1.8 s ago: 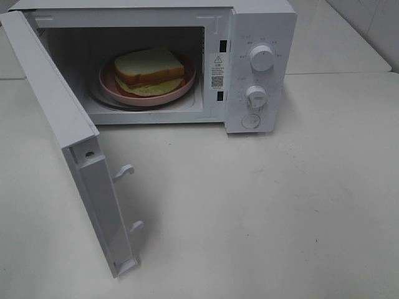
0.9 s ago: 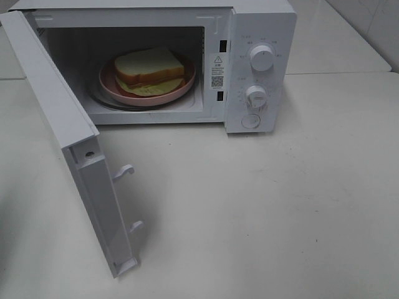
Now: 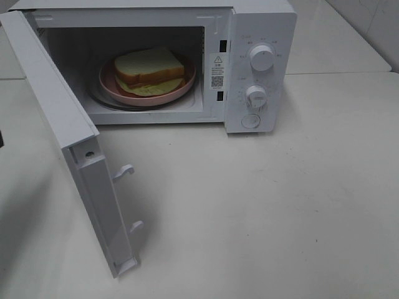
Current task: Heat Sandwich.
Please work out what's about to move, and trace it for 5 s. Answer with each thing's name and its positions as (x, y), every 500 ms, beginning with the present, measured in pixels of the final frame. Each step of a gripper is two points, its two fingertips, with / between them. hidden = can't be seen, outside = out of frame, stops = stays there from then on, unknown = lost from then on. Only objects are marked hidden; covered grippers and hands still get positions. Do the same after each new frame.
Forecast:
white microwave door: (67, 137) (82, 130) (111, 100) (128, 81) (129, 78) stops
left gripper: outside (45, 110)/(49, 113) (88, 91)/(92, 94) (123, 72)/(127, 74) (147, 61)/(151, 64) (162, 69)/(167, 71) (165, 86)/(170, 90) (172, 109)/(178, 113) outside outside outside

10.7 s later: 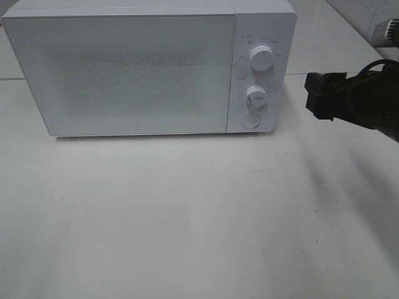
right gripper: (307, 82)/(314, 77) (276, 93)/(284, 91) (245, 97)/(276, 97) (236, 98)/(275, 98) (236, 97)/(273, 97) (247, 97)/(265, 97) (247, 96)/(265, 98) (250, 93)/(262, 101) (252, 91)/(259, 103) (255, 88)/(256, 106) (255, 88)/(256, 106)

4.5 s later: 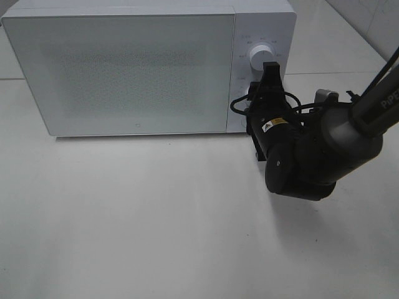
right gripper: (255, 88)/(256, 106) (255, 88)/(256, 106) (244, 73)/(247, 121) (254, 85)/(264, 128) (250, 124)/(260, 135) (246, 163)/(256, 143) (309, 197)/(321, 183) (372, 231)/(385, 222) outside outside outside

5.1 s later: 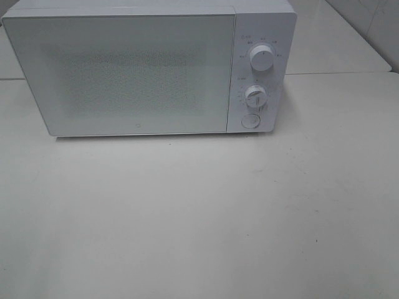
right gripper: outside outside outside (381, 67)/(385, 60) (347, 50)/(352, 43) (319, 60)/(324, 54) (279, 94)/(284, 90) (250, 117)/(255, 115) (241, 119)/(246, 117) (242, 114)/(247, 110) (257, 115)/(260, 120)

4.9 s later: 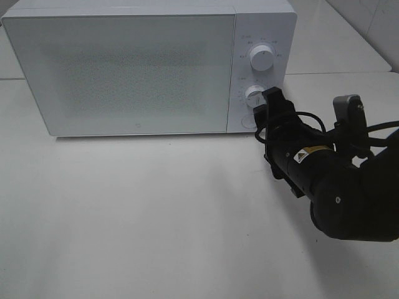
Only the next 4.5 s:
white microwave door: (129, 75) (129, 75) (129, 75) (129, 75) (129, 75) (129, 77) (126, 86) (122, 95) (101, 112) (78, 129)
right gripper: (256, 111)/(259, 116) (261, 127)/(262, 132) (263, 139)/(264, 144) (255, 127)/(256, 132) (249, 121)/(250, 126) (249, 119)/(249, 124) stops

